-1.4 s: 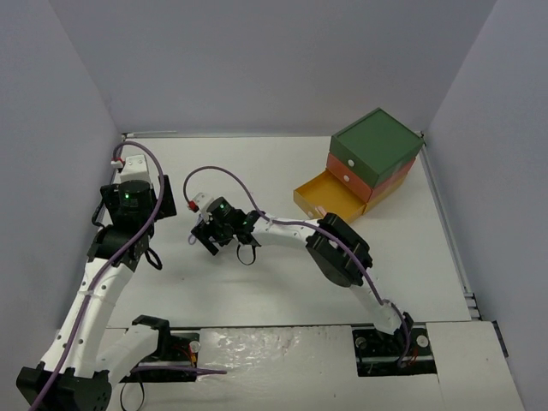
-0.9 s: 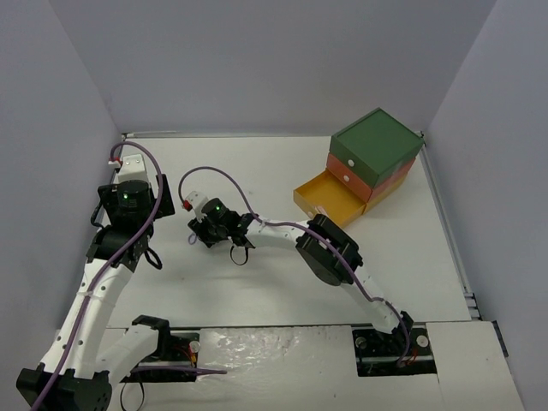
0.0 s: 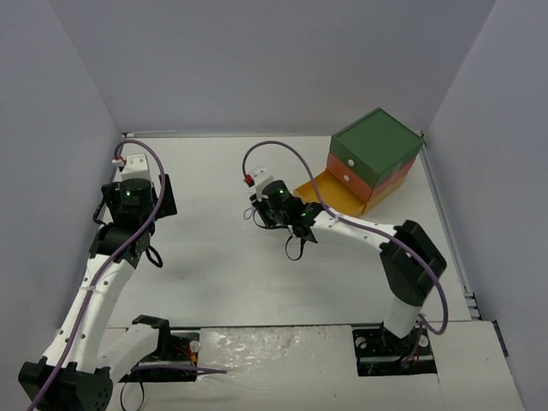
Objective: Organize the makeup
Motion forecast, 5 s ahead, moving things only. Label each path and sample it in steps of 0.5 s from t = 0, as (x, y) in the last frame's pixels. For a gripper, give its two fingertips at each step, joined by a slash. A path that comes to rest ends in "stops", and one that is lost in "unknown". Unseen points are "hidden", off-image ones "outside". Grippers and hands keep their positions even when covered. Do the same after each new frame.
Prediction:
purple-handled eyelash curler: (255, 211) (323, 192) hidden hidden hidden hidden hidden hidden hidden hidden hidden
yellow drawer: (330, 200) (330, 200) (330, 200) (330, 200) (335, 197) (350, 187) (360, 182) stops
robot's left gripper: (127, 204)/(164, 198) (128, 204)/(165, 198) (129, 204)/(165, 198) (129, 204)/(165, 198) (129, 204)/(165, 198) (129, 205)/(166, 198) (129, 205)/(166, 198) (129, 205)/(166, 198) (129, 204)/(165, 198) (117, 204)/(156, 196) (94, 212)/(138, 203)
robot's right gripper: (262, 212)/(266, 208) (325, 196)/(331, 194) (320, 198)/(342, 194) (275, 209)/(301, 194) (279, 225)/(302, 210) (304, 209)/(329, 197) (315, 201)/(341, 189) (319, 197)/(345, 186) (309, 176)/(340, 165) (368, 168)/(410, 169) (395, 188)/(438, 193)

